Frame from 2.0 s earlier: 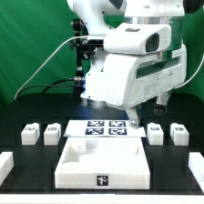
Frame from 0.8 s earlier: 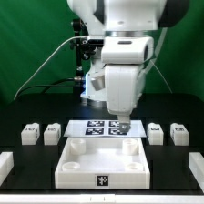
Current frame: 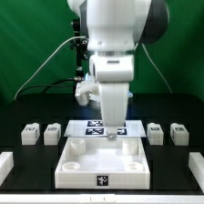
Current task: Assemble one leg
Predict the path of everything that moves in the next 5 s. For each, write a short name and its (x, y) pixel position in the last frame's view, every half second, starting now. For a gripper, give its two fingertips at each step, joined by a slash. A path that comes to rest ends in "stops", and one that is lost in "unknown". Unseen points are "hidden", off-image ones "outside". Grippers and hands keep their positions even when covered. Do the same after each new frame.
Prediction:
white square tabletop: (103, 163) (103, 163) (105, 164) (111, 166) (131, 172) (151, 178) (157, 178) stops
gripper: (111, 140)/(108, 128) (105, 150)/(104, 138) (104, 145)/(104, 143) (104, 144)/(104, 143) (128, 151)/(128, 150) (148, 156)/(148, 154) (148, 156)/(148, 154) (149, 163)/(146, 148) (149, 164)/(145, 148) (146, 152)/(148, 137) (166, 136)/(189, 128)

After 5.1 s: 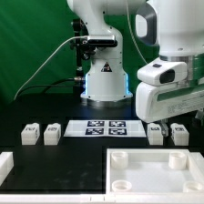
white table leg: (179, 134) (179, 134) (179, 134) (179, 134) (179, 134) (182, 134) (184, 133) (180, 130) (182, 106) (183, 115) (182, 102)
gripper: (170, 135)/(195, 128) (171, 137)/(200, 134) (166, 133)/(195, 131) (170, 132)/(199, 131) (174, 133)/(202, 131) (180, 132)/(197, 131) (182, 132)/(195, 131) (177, 127)/(190, 126) (176, 99)/(192, 96) (174, 101)/(190, 98) (173, 83)/(192, 80)

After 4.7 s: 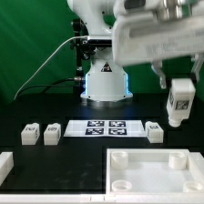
white table leg: (181, 101) (184, 103) (190, 125) (196, 147) (196, 154) (196, 160) (197, 163) (197, 166) stops
gripper: (173, 83)/(191, 80) (172, 84)/(191, 81) (177, 108)/(196, 105) (184, 128)/(202, 125) (185, 137)/(202, 134) (183, 140)/(202, 137) (184, 148)/(202, 145) (182, 148)/(202, 145) (172, 150)/outside (172, 150)/outside (177, 150)/outside

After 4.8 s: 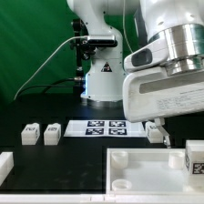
white table leg: (198, 167) (196, 167) (194, 166) (193, 166) (195, 166) (196, 166) (196, 166) (197, 166) (201, 166) (197, 167) (196, 167)
gripper: (177, 147)/outside (170, 152)/outside (178, 152)/outside (183, 151)/(202, 151) (193, 148)/(202, 154) (190, 147)/outside (175, 151)/outside (181, 157)/outside (190, 156)/outside (180, 157)/(201, 158) (184, 157)/outside

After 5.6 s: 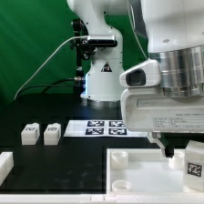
gripper: (173, 157)/outside (177, 157)/outside (184, 157)/(202, 159) (191, 155)/(199, 160) (192, 154)/(200, 161) (180, 151)/outside (178, 157)/outside (188, 156)/outside (190, 155)/(202, 161) (194, 154)/(202, 161) (181, 154)/outside

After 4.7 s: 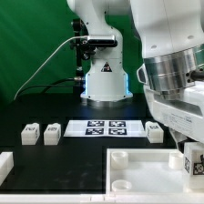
gripper: (188, 153)/outside (177, 156)/outside (180, 161)/outside (185, 159)/outside (187, 157)/(193, 165) (187, 154)/(198, 169) (181, 155)/outside (171, 162)/outside (183, 160)/(202, 163) (188, 158)/(196, 165) (194, 158)/(192, 166)

